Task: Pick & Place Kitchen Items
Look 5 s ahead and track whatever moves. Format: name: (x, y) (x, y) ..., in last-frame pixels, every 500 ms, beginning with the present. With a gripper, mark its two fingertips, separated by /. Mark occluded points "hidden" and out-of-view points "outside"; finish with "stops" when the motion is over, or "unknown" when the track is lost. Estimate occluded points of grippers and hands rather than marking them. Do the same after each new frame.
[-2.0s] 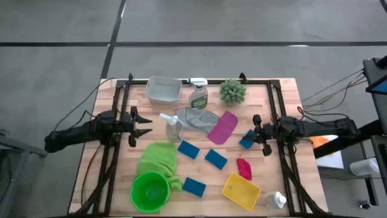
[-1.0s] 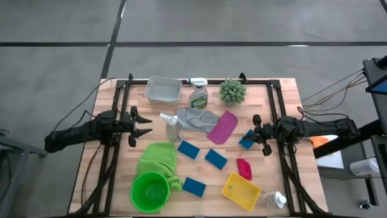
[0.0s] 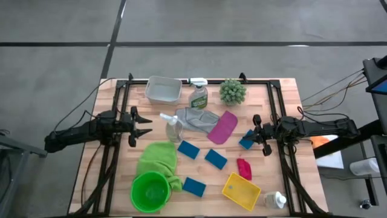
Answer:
robot's right gripper: (243, 139)/(243, 139) (243, 139)/(243, 139) (243, 139)/(243, 139) (244, 136)/(244, 136) (246, 126)/(246, 126) (244, 126)/(244, 126) (241, 120)/(241, 120) (238, 121)/(238, 119) (223, 123)/(227, 112) (204, 134)/(206, 123) (203, 134)/(206, 124)

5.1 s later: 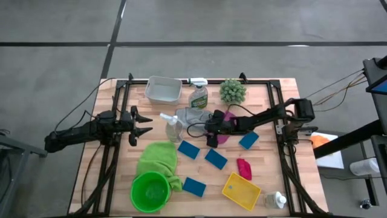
gray cloth: (197, 120) (196, 120) (195, 125) (194, 137) (193, 149) (185, 156) (181, 154) (181, 158) (182, 162) (177, 159) (162, 159)
robot's left gripper: (153, 121)/(153, 129) (153, 120)/(153, 128) (153, 120)/(153, 128) (153, 120)/(153, 128) (149, 127)/(145, 136) (151, 132)/(144, 145) (167, 140)/(161, 155) (184, 149)/(179, 164) (188, 150)/(184, 163) (184, 156)/(184, 157) (166, 157)/(166, 158)
robot's right gripper: (203, 134)/(206, 123) (204, 131)/(206, 127) (203, 133)/(203, 133) (203, 141)/(203, 141) (201, 148)/(201, 148) (188, 152)/(188, 152) (185, 151)/(185, 151) (182, 155)/(182, 155) (179, 155)/(179, 155) (179, 153)/(179, 151) (187, 173)/(183, 158)

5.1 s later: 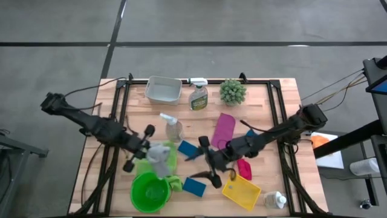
gray cloth: (159, 159) (144, 173) (147, 183) (152, 187) stops
robot's left gripper: (160, 159)/(160, 160) (144, 175)/(143, 175) (152, 191)/(152, 192) (153, 188)/(152, 190) (153, 184)/(145, 194) (152, 180)/(143, 192) (163, 156)/(160, 170) (163, 148)/(162, 162) (162, 144)/(162, 152) (159, 139)/(160, 145) (157, 136)/(158, 143)
robot's right gripper: (190, 178)/(186, 163) (204, 169)/(201, 162) (215, 162)/(213, 156) (214, 162)/(212, 156) (214, 162)/(212, 156) (214, 162)/(212, 156) (214, 161)/(212, 156) (209, 161)/(208, 156) stops

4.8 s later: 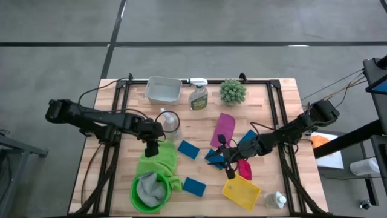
green cloth: (159, 163) (159, 163) (159, 163) (159, 163) (159, 163) (159, 163) (160, 161) (168, 161) (180, 158) (183, 137) (186, 142)
robot's left gripper: (157, 138)/(158, 145) (156, 137)/(157, 145) (158, 132)/(158, 140) (159, 134)/(156, 144) (160, 133)/(157, 143) (160, 132)/(157, 143) (160, 132)/(157, 142) (160, 132)/(157, 142) (160, 132)/(157, 143) (170, 135)/(167, 145) (176, 135)/(173, 146)
robot's right gripper: (208, 164)/(207, 159) (208, 164)/(207, 159) (206, 164)/(205, 159) (187, 183)/(184, 169) (176, 193)/(172, 180) (175, 182)/(174, 173) (178, 175)/(178, 175) (182, 163)/(182, 163) (189, 144)/(189, 144) (188, 131)/(188, 131) (186, 129)/(186, 129)

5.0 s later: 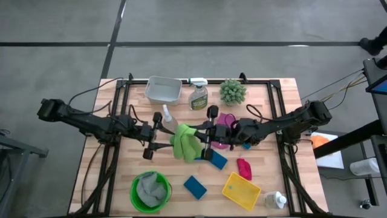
green cloth: (186, 142) (180, 142) (181, 140) (183, 139) (175, 138) (149, 151) (152, 187) (154, 188) (156, 189) (154, 186) (154, 186)
robot's left gripper: (176, 135)/(173, 146) (176, 132)/(171, 152) (186, 134)/(181, 153) (192, 132)/(191, 143) (172, 135)/(172, 135) (149, 152)/(149, 152) (149, 188)/(149, 188) (151, 182)/(151, 182) (151, 184)/(150, 186) (151, 178)/(143, 192) (151, 170)/(144, 185)
robot's right gripper: (186, 129)/(186, 129) (185, 129)/(185, 129) (183, 124)/(183, 123) (182, 130)/(182, 130) (185, 140)/(186, 133) (191, 163)/(190, 147) (203, 176)/(201, 160) stops

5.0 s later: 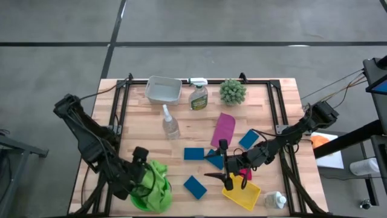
robot's left gripper: (151, 170)/(144, 185) (152, 182)/(151, 182) (153, 189)/(153, 189) (156, 195)/(156, 195) (153, 192)/(153, 193) (157, 185)/(152, 194) (158, 170)/(154, 179) (153, 152)/(150, 161) (154, 150)/(151, 159) stops
robot's right gripper: (204, 174)/(202, 159) (204, 174)/(202, 159) (204, 174)/(202, 159) (204, 174)/(202, 159) (204, 174)/(202, 159) (204, 175)/(202, 160) (201, 175)/(199, 160) (213, 145)/(216, 134) (217, 138)/(221, 129) (218, 139)/(221, 132) (215, 136)/(215, 136)

